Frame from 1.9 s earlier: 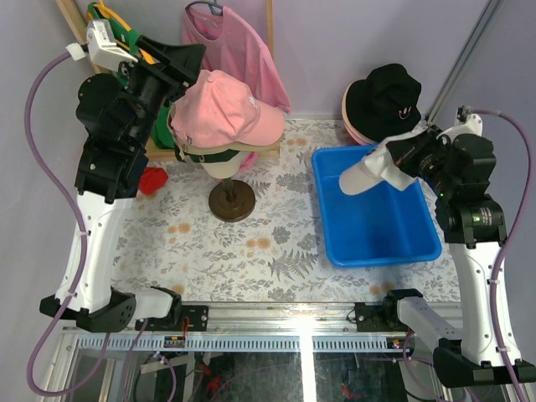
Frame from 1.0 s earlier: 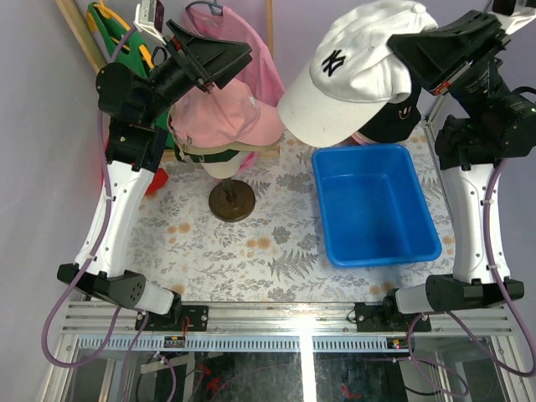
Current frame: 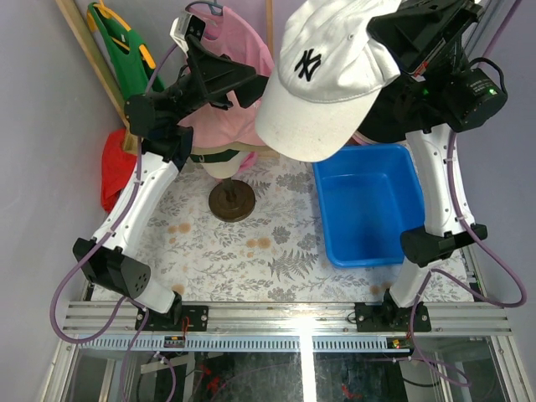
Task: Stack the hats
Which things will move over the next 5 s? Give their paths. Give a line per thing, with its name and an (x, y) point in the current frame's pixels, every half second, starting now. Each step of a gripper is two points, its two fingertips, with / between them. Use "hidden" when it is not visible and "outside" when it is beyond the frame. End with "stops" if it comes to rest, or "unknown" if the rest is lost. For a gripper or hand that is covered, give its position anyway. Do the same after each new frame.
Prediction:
white NY baseball cap: (329, 74) (307, 72) (290, 70) (270, 61) (226, 36) (232, 43) (231, 44) (222, 40) (198, 37) (177, 35) (175, 47)
robot's left gripper: (268, 74)/(248, 64) (264, 79)/(237, 70) (248, 81)/(236, 80) (233, 64)/(233, 64) (196, 26)/(196, 26) (254, 41)/(254, 41) (242, 38)/(242, 38) (242, 37)/(242, 37) (201, 50)/(204, 49) (153, 92)/(171, 85) (141, 121)/(160, 102)
robot's right gripper: (367, 15)/(367, 15) (333, 12)/(333, 12) (323, 17)/(323, 17) (314, 22)/(304, 25) (342, 33)/(333, 41) (303, 48)/(294, 60) (300, 67)/(292, 81) (272, 49)/(265, 62) (239, 43)/(239, 43) (218, 25)/(218, 25) (213, 39)/(213, 39)

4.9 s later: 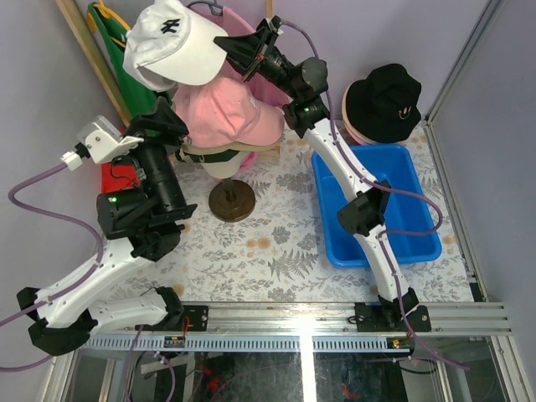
white NY baseball cap: (174, 45) (183, 57) (190, 56) (188, 40) (177, 31) (160, 37) (150, 47) (155, 48) (195, 42) (212, 50) (212, 60)
robot's left gripper: (141, 119)/(160, 101) (125, 125)/(144, 96) (129, 123)/(149, 91) (133, 112)/(153, 80) (145, 99)/(166, 76) (170, 79)/(187, 64) (148, 74)/(158, 53) (128, 69)/(130, 65) (128, 70)/(131, 68) (136, 73)/(141, 69) (137, 79)/(143, 74)
robot's right gripper: (212, 38)/(212, 38) (221, 47)/(221, 47) (235, 49)/(235, 49) (239, 49)/(239, 49) (235, 14)/(235, 14) (217, 22)/(217, 22) (199, 38)/(199, 38) (218, 44)/(218, 44) (264, 39)/(264, 39) (279, 52)/(279, 52) (281, 65)/(276, 67)

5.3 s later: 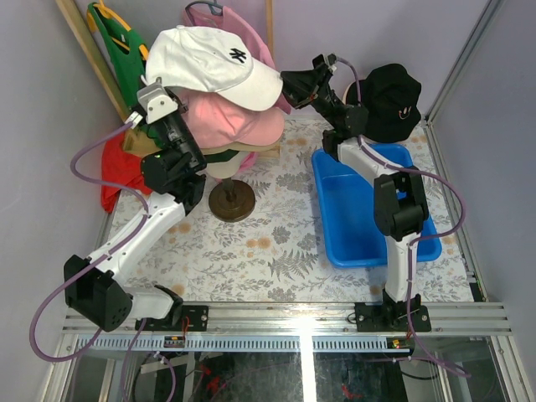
white NY baseball cap: (211, 68) (212, 74) (205, 63) (198, 50) (199, 59) (202, 72) (203, 77) (209, 88) (213, 90) (217, 88) (222, 87)
robot's left gripper: (139, 78)/(146, 74) (145, 77)/(152, 74) (142, 79)/(152, 74) (108, 76)/(125, 61) (113, 85)/(130, 69) (114, 93)/(130, 77) (116, 100)/(133, 83) (127, 109)/(145, 94) (143, 117)/(153, 110) (131, 123)/(146, 109) (123, 117)/(140, 96)
robot's right gripper: (281, 71)/(274, 76) (266, 83)/(257, 89) (263, 87)/(262, 88) (260, 44)/(258, 44) (249, 77)/(248, 78) (255, 82)/(254, 83) (259, 87)/(258, 87) (264, 102)/(263, 103) (265, 109)/(264, 110) (271, 105)/(270, 106) (271, 105)/(271, 105)

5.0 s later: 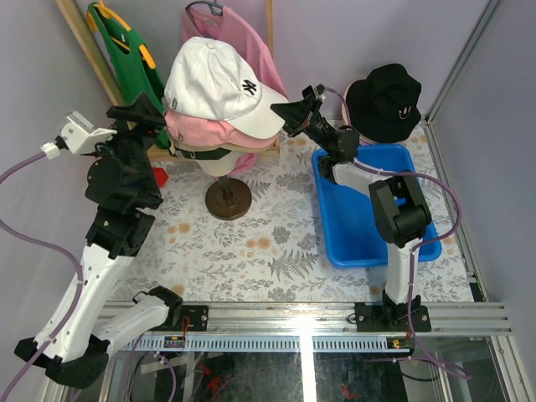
robot's left gripper: (124, 116)/(141, 95) (126, 101)/(145, 71) (106, 82)/(111, 53) (150, 79)/(144, 59) (156, 86)/(150, 68) (159, 97)/(156, 81) (166, 95)/(163, 84) (182, 84)/(182, 83) (174, 84)/(174, 84) (172, 83)/(172, 83) (166, 80)/(166, 80)

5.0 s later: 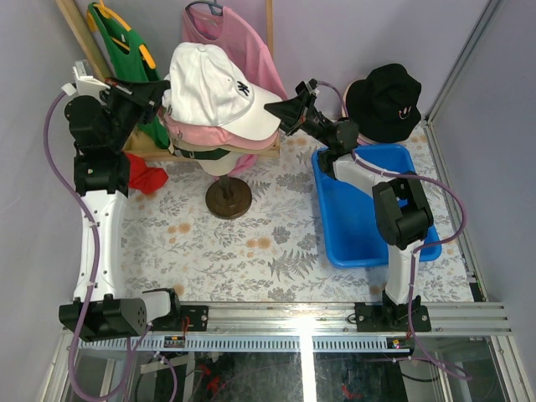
white NY baseball cap: (219, 90) (221, 95) (222, 100) (221, 102) (220, 102) (220, 100) (222, 98) (221, 96) (220, 94) stops
robot's left gripper: (166, 80)/(166, 80) (167, 90)/(167, 90) (164, 93)/(164, 93) (158, 96)/(158, 96) (154, 101)/(155, 100) (154, 101)/(154, 101) (162, 104)/(165, 98) (163, 101)/(163, 101) (157, 94)/(157, 94) (152, 101)/(152, 101) (155, 112)/(155, 112)
robot's right gripper: (264, 105)/(264, 106) (267, 106)/(265, 108) (271, 110)/(269, 112) (271, 110)/(269, 113) (270, 108)/(268, 113) (272, 107)/(270, 111) (273, 103)/(271, 107) (273, 101)/(271, 105) (274, 93)/(272, 97) (274, 88)/(272, 93) (269, 92)/(267, 96)

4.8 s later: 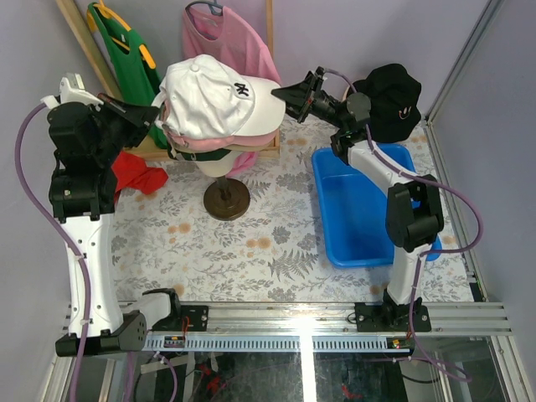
robot's left gripper: (153, 107)/(153, 107) (157, 113)/(157, 113) (160, 116)/(160, 116) (161, 116)/(161, 116) (162, 116)/(162, 116) (162, 114)/(162, 114) (163, 114)/(163, 114) (160, 118)/(163, 114) (156, 123)/(162, 114) (148, 125)/(156, 112) (132, 123)/(140, 107)
robot's right gripper: (272, 90)/(270, 94) (267, 90)/(266, 94) (267, 101)/(266, 103) (267, 104)/(267, 106) (268, 108)/(267, 110) (269, 109)/(268, 111) (268, 109)/(268, 111) (269, 108)/(268, 112) (272, 107)/(270, 114) (275, 110)/(274, 117) (282, 111)/(280, 119)

